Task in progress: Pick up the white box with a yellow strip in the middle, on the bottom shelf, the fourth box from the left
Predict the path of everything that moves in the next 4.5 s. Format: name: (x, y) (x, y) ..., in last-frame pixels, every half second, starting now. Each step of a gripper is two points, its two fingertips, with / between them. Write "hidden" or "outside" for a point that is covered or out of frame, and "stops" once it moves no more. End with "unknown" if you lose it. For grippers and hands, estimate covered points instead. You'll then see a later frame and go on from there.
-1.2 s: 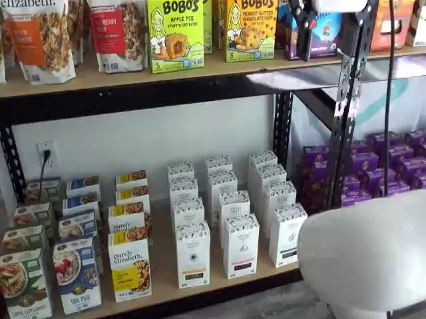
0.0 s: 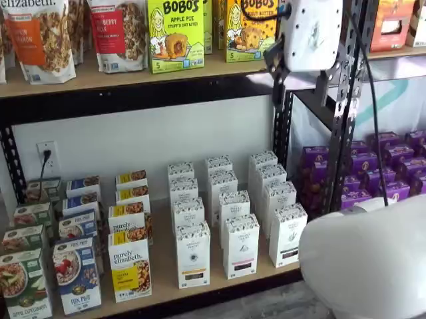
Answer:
gripper: (279, 105)/(317, 102) (260, 133)/(296, 129) (246, 161)/(280, 156) (237, 178)/(268, 173) (228, 191)/(257, 188) (224, 199)/(251, 195) (218, 213)/(245, 208) (215, 227)/(242, 220) (207, 237)/(234, 230) (202, 238)/(227, 232)

